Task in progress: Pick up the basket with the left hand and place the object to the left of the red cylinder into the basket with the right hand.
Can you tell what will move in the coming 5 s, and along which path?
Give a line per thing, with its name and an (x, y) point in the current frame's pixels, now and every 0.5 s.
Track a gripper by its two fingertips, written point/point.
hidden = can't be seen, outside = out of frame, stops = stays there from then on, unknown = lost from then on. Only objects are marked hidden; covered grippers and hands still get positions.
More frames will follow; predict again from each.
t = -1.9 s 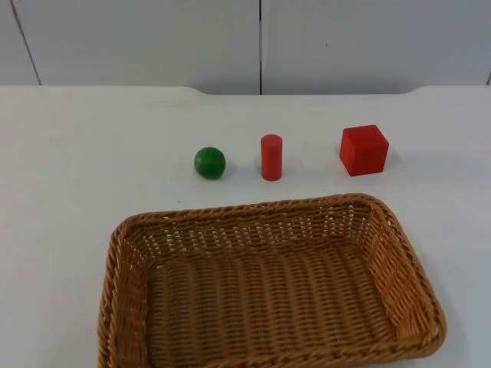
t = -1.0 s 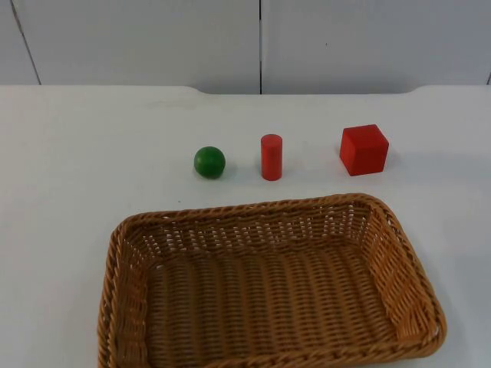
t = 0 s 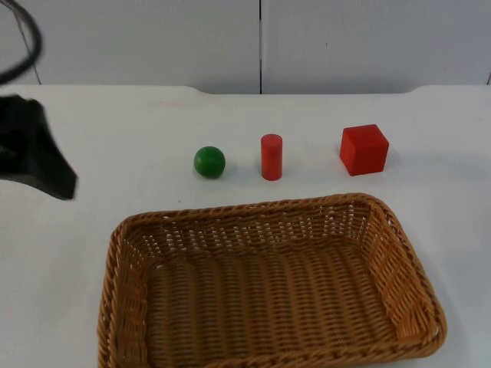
brown wicker basket: (269, 284) (269, 284) (269, 284) (265, 297) (235, 294) (167, 269) (112, 250) (112, 253) stops
robot's left gripper: outside/(58, 192) (90, 292)/(168, 288) (110, 325)/(177, 323) (145, 317)/(158, 315) (71, 285)/(81, 283) outside outside stops
robot's right gripper: outside outside outside outside outside outside outside (224, 37)/(279, 14) (183, 133)/(229, 107) (179, 159)/(222, 132) (184, 176)/(219, 154)

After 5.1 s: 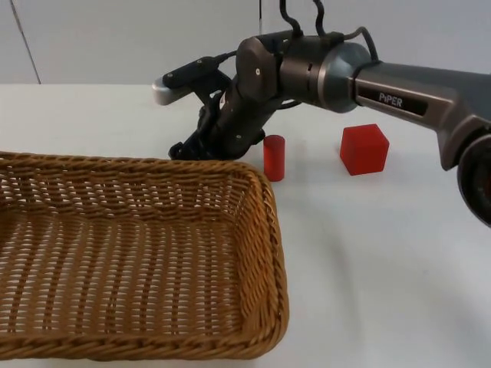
brown wicker basket: (110, 255) (110, 255) (109, 257) (108, 255) (106, 253) (106, 252) (106, 252) (107, 249) (109, 248) (109, 248) (120, 247)
green ball: hidden (209, 163) (209, 162) (208, 127) (219, 1) (218, 1) (196, 4) (253, 91) (175, 191) (197, 258) (235, 284)
robot's right gripper: (184, 176)/(218, 154) (177, 158)/(211, 136) (185, 167)/(208, 153) (185, 142)/(206, 129) outside outside outside (224, 81)/(254, 60) (145, 180)/(174, 150) (147, 256)/(189, 208) outside

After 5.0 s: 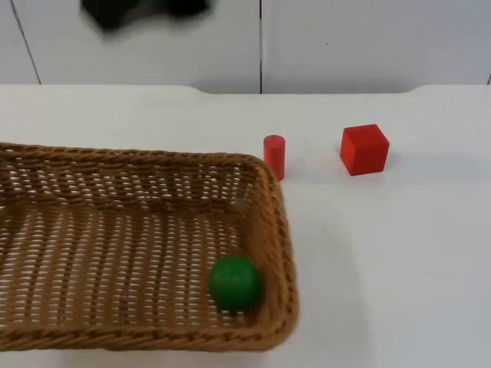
brown wicker basket: (120, 247) (244, 281) (263, 285) (282, 289) (293, 291) stops
green ball: (235, 284) (366, 332) (381, 335) (397, 338) (406, 340) stops
robot's left gripper: outside (110, 286)/(119, 283) (161, 297)/(188, 289) (112, 279)/(177, 262) (58, 86)/(132, 67) outside outside outside stops

